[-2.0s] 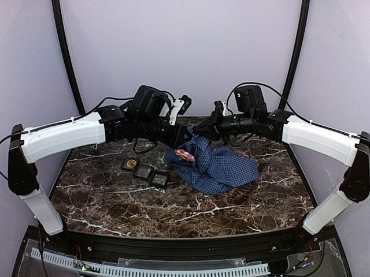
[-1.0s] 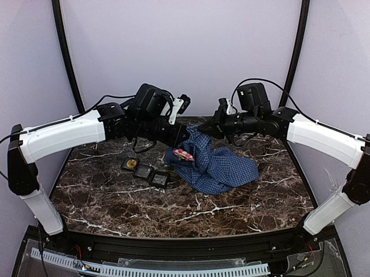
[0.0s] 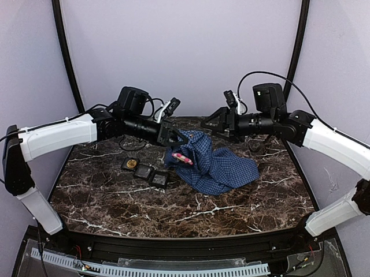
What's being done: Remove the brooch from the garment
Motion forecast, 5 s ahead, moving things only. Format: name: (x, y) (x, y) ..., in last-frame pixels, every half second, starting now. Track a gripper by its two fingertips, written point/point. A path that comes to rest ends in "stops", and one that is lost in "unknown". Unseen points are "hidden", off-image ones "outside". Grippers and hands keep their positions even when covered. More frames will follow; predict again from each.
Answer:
tiny metallic brooch: (191, 135) (192, 133) (192, 133) (191, 133) (187, 131) (185, 129) (185, 131) stops
left gripper: (188, 140)/(187, 143) (188, 138)/(187, 140) (190, 134)/(190, 137) (189, 134)/(188, 136) (185, 132)/(185, 134) (183, 130)/(182, 132) (184, 132)/(183, 134) stops
right gripper: (201, 123)/(201, 126) (197, 132)/(198, 134) (197, 133)/(197, 136) (196, 132)/(198, 136) (198, 124)/(205, 134) (198, 121)/(202, 131) (188, 128)/(191, 135) (186, 129)/(189, 134) (186, 129)/(188, 134) stops

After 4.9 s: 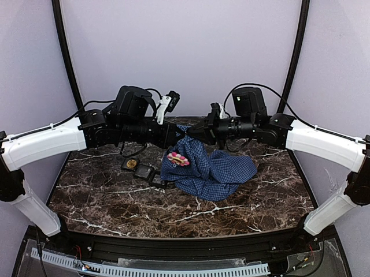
pink flower brooch: (178, 159) (177, 160) (176, 160) (175, 160) (174, 161) (173, 161) (177, 161) (173, 162) (169, 159) (174, 159) (174, 159)
tiny metallic brooch: (186, 133) (186, 134) (184, 133) (183, 134) (183, 134) (182, 134) (186, 134) (183, 136) (177, 134) (183, 134) (183, 134)
left gripper: (185, 133)/(184, 136) (185, 135)/(184, 137) (184, 134)/(183, 137) (183, 135)/(182, 137) (182, 135)/(181, 138) (181, 136)/(180, 138) (186, 135)/(185, 138) (183, 136)/(181, 138) (176, 134)/(175, 136) (182, 134)/(181, 137) (182, 134)/(182, 137)
right gripper: (187, 132)/(187, 134) (186, 132)/(187, 134) (185, 132)/(186, 134) (184, 132)/(185, 134) (183, 132)/(184, 135) (182, 133)/(183, 135) (187, 133)/(187, 135) (194, 132)/(195, 134) (191, 123)/(194, 129) (183, 126)/(185, 133) (183, 131)/(185, 137)

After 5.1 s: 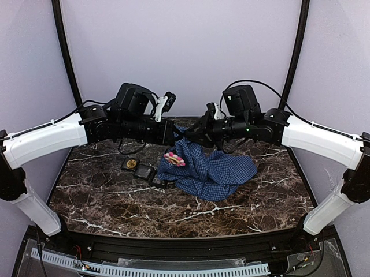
right gripper: (183, 133)/(186, 138) (182, 131)/(184, 136) (182, 131)/(183, 135) (181, 131)/(182, 134) (180, 131)/(181, 134) (180, 130)/(181, 133) (181, 130)/(182, 133) (183, 131)/(183, 134) (185, 129)/(187, 133) (188, 124)/(192, 130) (183, 128)/(186, 133)

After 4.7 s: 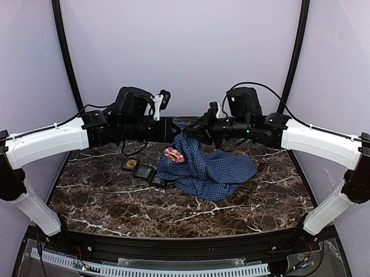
blue checked shirt: (204, 166) (204, 166) (204, 166) (204, 166) (204, 166) (204, 166) (204, 166) (205, 166) (204, 167) (204, 169) (208, 173)
pink flower brooch: (173, 155) (174, 154) (174, 154) (175, 154) (175, 155) (175, 156) (174, 155) (176, 153) (170, 159) (169, 162) (164, 179)
tiny metallic brooch: (182, 130) (182, 129) (183, 128) (183, 128) (183, 129) (183, 130) (183, 129) (187, 126) (196, 122) (207, 119) (212, 123)
left gripper: (181, 130)/(180, 132) (181, 129)/(181, 132) (182, 129)/(181, 131) (182, 129)/(182, 131) (182, 130)/(182, 133) (182, 131)/(182, 133) (182, 130)/(182, 133) (184, 128)/(184, 131) (177, 133)/(176, 135) (176, 138)/(175, 140) (181, 158)/(180, 160)
right gripper: (183, 128)/(186, 134) (183, 127)/(185, 132) (183, 127)/(184, 130) (183, 126)/(184, 129) (183, 128)/(184, 130) (183, 128)/(184, 131) (183, 127)/(184, 130) (187, 125)/(188, 127) (196, 121)/(196, 123) (208, 118)/(208, 120) (212, 122)/(212, 124)

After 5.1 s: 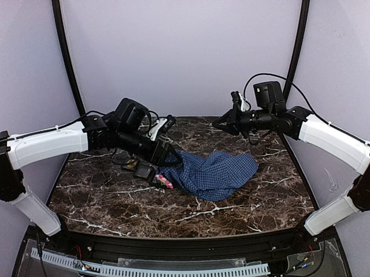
blue checked shirt: (208, 174) (206, 175) (203, 176) (201, 177) (199, 178) (200, 178) (199, 151) (194, 166) (188, 182) stops
pink flower brooch: (164, 181) (158, 191) (153, 200) (153, 206) (154, 208) (154, 208) hidden hidden (136, 188) stops
tiny metallic brooch: (212, 123) (213, 123) (213, 122) (213, 122) (213, 122) (213, 121) (216, 111) (216, 112) (217, 112) (232, 109) (234, 110)
left gripper: (182, 161)/(180, 163) (174, 160)/(172, 162) (167, 162)/(165, 165) (162, 168)/(160, 170) (161, 174)/(159, 176) (156, 179)/(155, 181) (170, 103)/(170, 105) (162, 135)/(160, 138) (151, 173)/(150, 176) (186, 135)/(185, 137) (196, 132)/(194, 135)
right gripper: (212, 122)/(212, 125) (213, 122)/(213, 124) (213, 121)/(213, 123) (213, 121)/(213, 123) (213, 121)/(213, 123) (213, 120)/(213, 122) (216, 110)/(216, 112) (216, 110)/(216, 113) (217, 111)/(217, 114) (232, 108)/(233, 111) (234, 109)/(235, 111)

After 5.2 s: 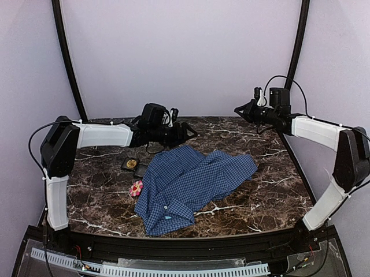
tiny metallic brooch: (234, 110) (231, 122) (227, 128) (224, 131) (223, 133) (222, 135) stops
left gripper: (198, 134)/(196, 136) (179, 134)/(178, 137) (175, 134)/(173, 137) (172, 133)/(170, 136) (170, 134)/(169, 137) (169, 135)/(167, 138) (167, 136)/(166, 139) (165, 137)/(164, 139) (161, 136)/(160, 138) (157, 134)/(155, 137) (153, 133)/(151, 136)
right gripper: (234, 109)/(235, 111) (231, 121)/(232, 123) (227, 127)/(227, 129) (224, 130)/(225, 132) (223, 132)/(224, 134) (223, 133)/(224, 136) (221, 127)/(222, 130) (220, 119)/(220, 121) (222, 123)/(222, 125) (223, 128)/(224, 130) (225, 133)/(226, 135)

